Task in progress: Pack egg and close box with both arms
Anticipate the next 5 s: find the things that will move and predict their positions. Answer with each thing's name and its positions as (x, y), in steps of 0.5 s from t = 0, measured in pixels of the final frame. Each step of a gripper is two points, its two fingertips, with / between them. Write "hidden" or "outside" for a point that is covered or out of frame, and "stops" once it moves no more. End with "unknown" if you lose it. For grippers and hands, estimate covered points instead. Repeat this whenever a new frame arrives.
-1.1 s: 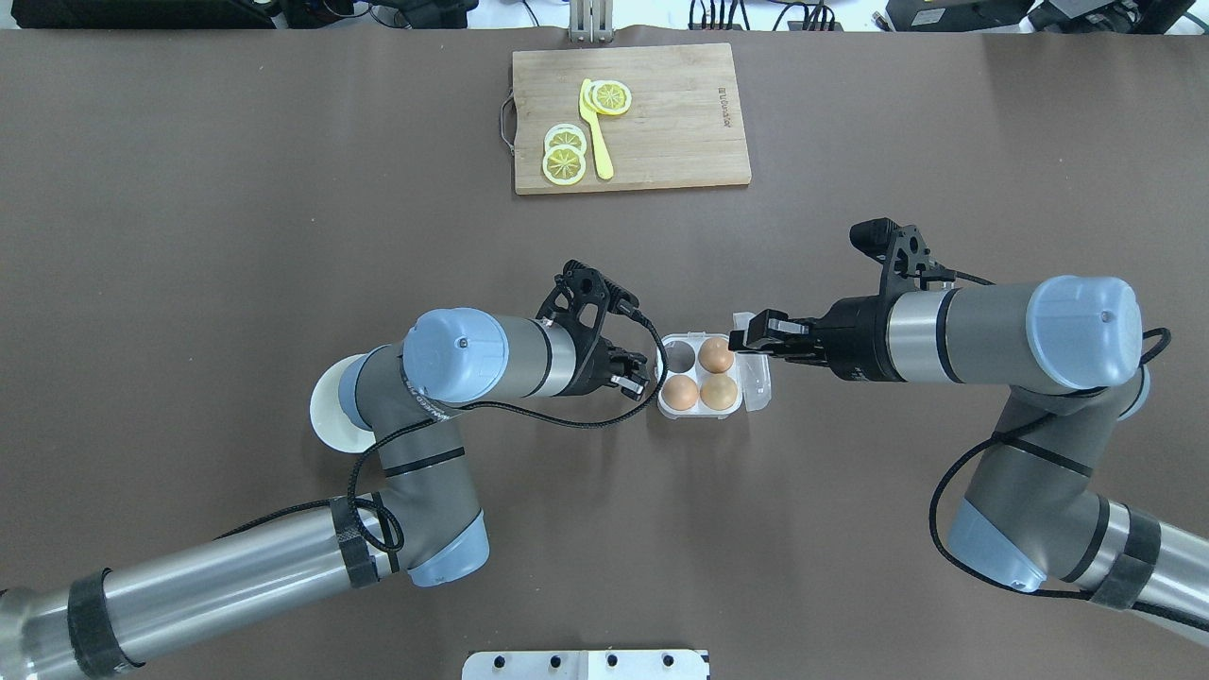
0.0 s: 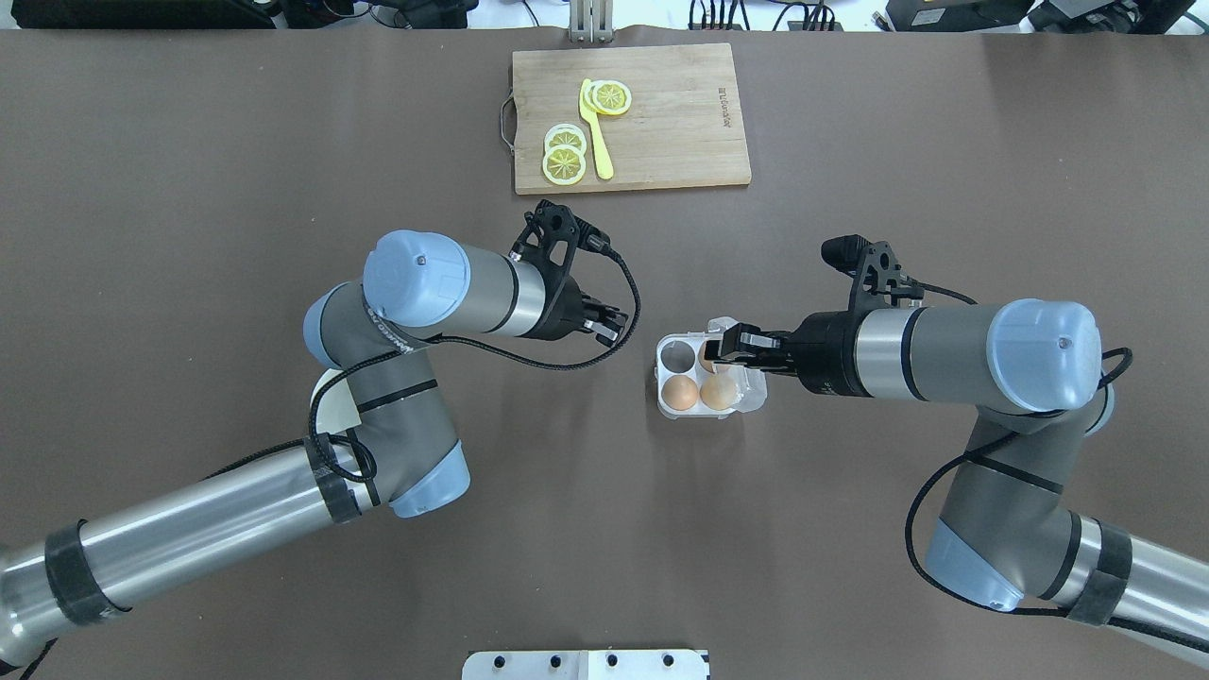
robot's left gripper: (624, 319)/(626, 320) (523, 270)/(550, 288) (421, 213)/(448, 228) (354, 178)/(384, 191) (259, 155)/(295, 166) (103, 139)/(145, 155) outside outside outside outside outside
robot's right gripper: (709, 350)/(716, 353) (690, 342)/(697, 345) (662, 348)/(672, 351) (649, 341)/(665, 346) (678, 291)/(739, 313) (813, 231)/(885, 243) (1013, 198)/(1093, 191) outside outside outside outside

